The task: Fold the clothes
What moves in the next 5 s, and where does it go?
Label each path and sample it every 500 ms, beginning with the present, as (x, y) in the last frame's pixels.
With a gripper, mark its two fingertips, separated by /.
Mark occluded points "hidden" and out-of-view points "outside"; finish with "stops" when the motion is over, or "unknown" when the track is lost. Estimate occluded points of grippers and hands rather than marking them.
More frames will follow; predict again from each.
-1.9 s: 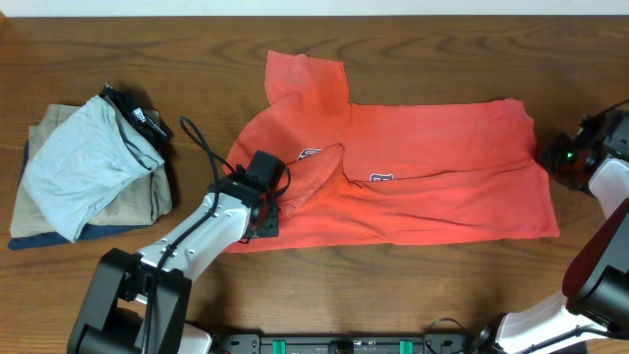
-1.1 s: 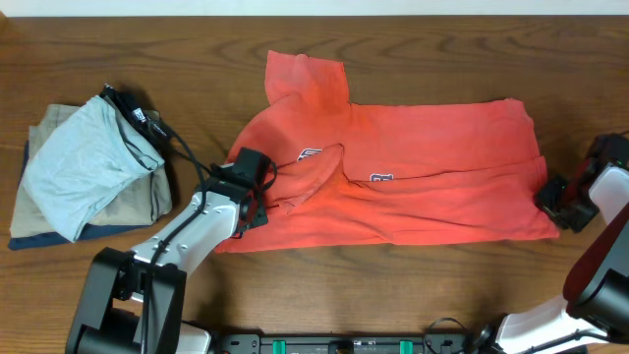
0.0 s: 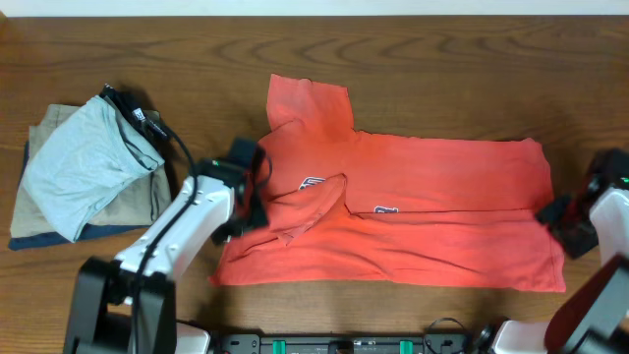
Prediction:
red T-shirt: (384, 206) (384, 206) (384, 206) (384, 206) (382, 206) (382, 206) (382, 207) (383, 220) (385, 240) stops
robot's left gripper: (229, 233)/(256, 223) (229, 128)/(260, 118) (255, 109)/(281, 101) (291, 111)/(292, 111) (272, 98)/(273, 98) (270, 106)/(271, 106) (268, 111)/(269, 111) (247, 160)/(248, 160) (246, 204)/(247, 204) (246, 249)/(265, 246) (238, 222)/(267, 218)
robot's right gripper: (547, 223)/(567, 246) (546, 179)/(568, 203) (539, 177)/(562, 200) (541, 170)/(564, 193) (552, 144)/(573, 161) (514, 133)/(533, 145) (525, 146)/(525, 146) (544, 193)/(544, 193) (563, 221)/(563, 221) (572, 226)/(583, 235) (549, 218)/(574, 234)

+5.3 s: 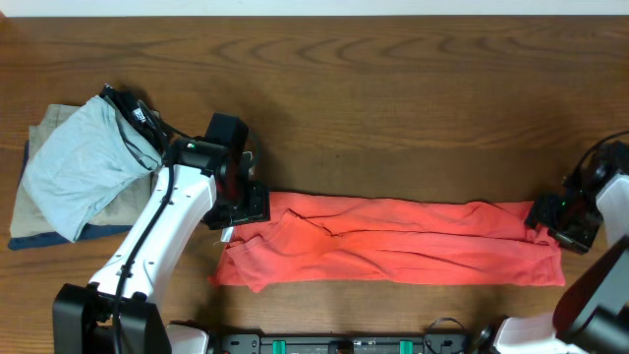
red T-shirt: (387, 241) (390, 240) (392, 239) (393, 236) (381, 235) (367, 236) stops
robot's right gripper: (527, 228)/(559, 245) (530, 236)/(562, 254) (548, 226)/(550, 228) (564, 203)/(564, 203) (499, 197)/(499, 197) (429, 204)/(441, 206) (411, 203)/(434, 203) (416, 223)/(441, 223) (420, 245)/(420, 245) (392, 245)/(407, 242) (411, 225)/(425, 223)

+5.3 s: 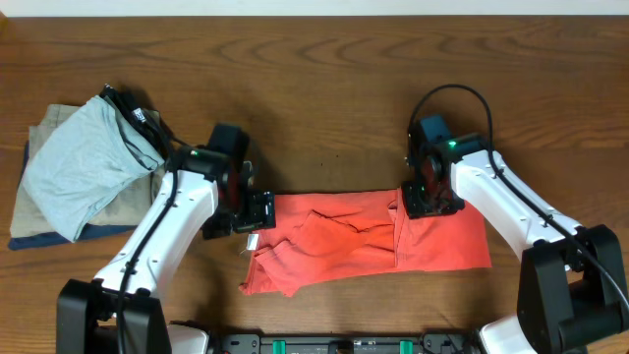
red T-shirt: (366, 236) (366, 236) (366, 236) (366, 236) (366, 236) (366, 236) (366, 236) (329, 226) (324, 224) (331, 225) (333, 225)
robot's left gripper: (232, 232)/(272, 226) (231, 242)/(272, 235) (231, 242)/(272, 235) (231, 242)/(272, 235) (229, 242)/(274, 234) (240, 244)/(283, 235) (265, 250)/(291, 244) (242, 224)/(243, 224) (245, 182)/(246, 182) (340, 228)/(368, 234) (273, 193)/(314, 193)
robot's right gripper: (408, 211)/(427, 209) (395, 206)/(410, 204) (402, 210)/(402, 210) (388, 214)/(388, 214) (390, 223)/(413, 217) (423, 204)/(453, 203) (424, 205)/(454, 204) (449, 201)/(479, 204) (468, 199)/(498, 205) (467, 199)/(499, 205) (458, 200)/(496, 205)

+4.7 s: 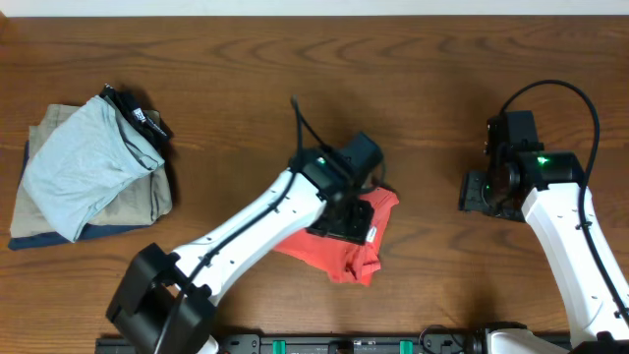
red T-shirt: (333, 225) (333, 225) (332, 224) (328, 221) (329, 218) (335, 216) (317, 202) (238, 169) (128, 132) (101, 135) (95, 138)
robot's left gripper: (333, 231)/(362, 237) (249, 183)/(289, 181) (261, 189)/(296, 186) (263, 187)/(299, 184) (265, 186)/(301, 184) (291, 199)/(325, 197) (315, 204)/(318, 204) (205, 127)/(209, 126) (79, 126)/(83, 123) (29, 180)/(57, 137) (94, 128)/(131, 94)
robot's right gripper: (465, 199)/(501, 206) (435, 199)/(469, 201) (378, 223)/(408, 218) (366, 222)/(369, 222) (368, 217)/(369, 217) (375, 212)/(376, 212) (373, 210)/(390, 209) (410, 201)/(434, 202) (413, 201)/(438, 203) stops

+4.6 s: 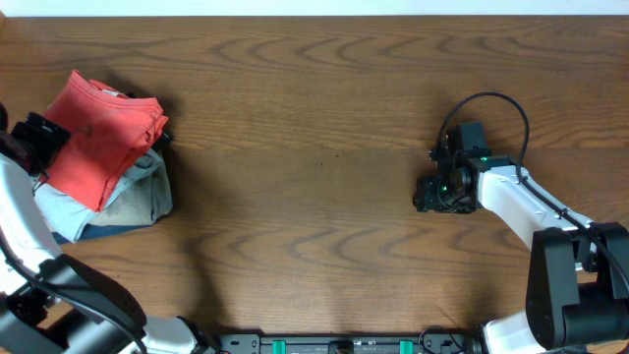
robot's left gripper: (27, 178)/(56, 134) (134, 120)/(175, 93) (209, 199)/(259, 196) (176, 207)/(232, 205) (151, 240)/(211, 240) (153, 246)/(212, 247) (154, 246)/(212, 247) (154, 247)/(213, 247) (154, 247)/(213, 247) (154, 247)/(213, 247) (143, 253)/(202, 248)
robot's right gripper: (415, 202)/(440, 204) (409, 201)/(440, 203) (438, 201)/(476, 212) (450, 180)/(497, 186) (460, 211)/(511, 212) (457, 220)/(509, 221) (464, 210)/(521, 203) (458, 195)/(518, 185) (450, 202)/(504, 193) stops

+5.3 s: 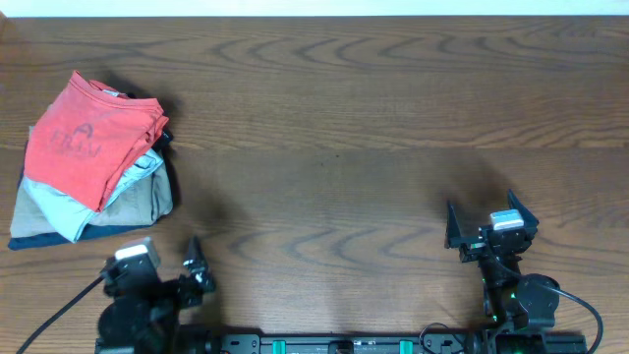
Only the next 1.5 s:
robot's left gripper: (142, 251)/(196, 237) (156, 206)/(204, 195) (160, 204)/(210, 197) (160, 204)/(210, 197)

